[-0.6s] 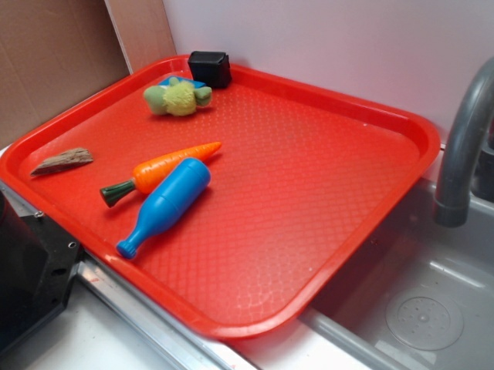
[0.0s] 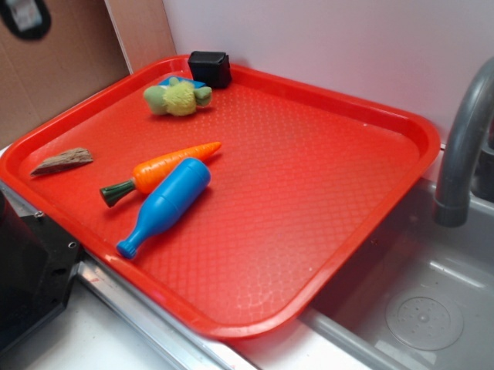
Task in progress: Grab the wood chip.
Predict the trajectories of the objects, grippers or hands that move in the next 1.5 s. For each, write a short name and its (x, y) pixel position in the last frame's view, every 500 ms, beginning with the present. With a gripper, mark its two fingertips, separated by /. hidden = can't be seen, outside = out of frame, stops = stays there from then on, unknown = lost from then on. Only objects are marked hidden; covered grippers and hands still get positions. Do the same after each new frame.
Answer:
robot's right gripper: (6, 17)/(36, 34) (47, 111)/(58, 137) (73, 158)/(83, 184) (72, 168)/(79, 185)

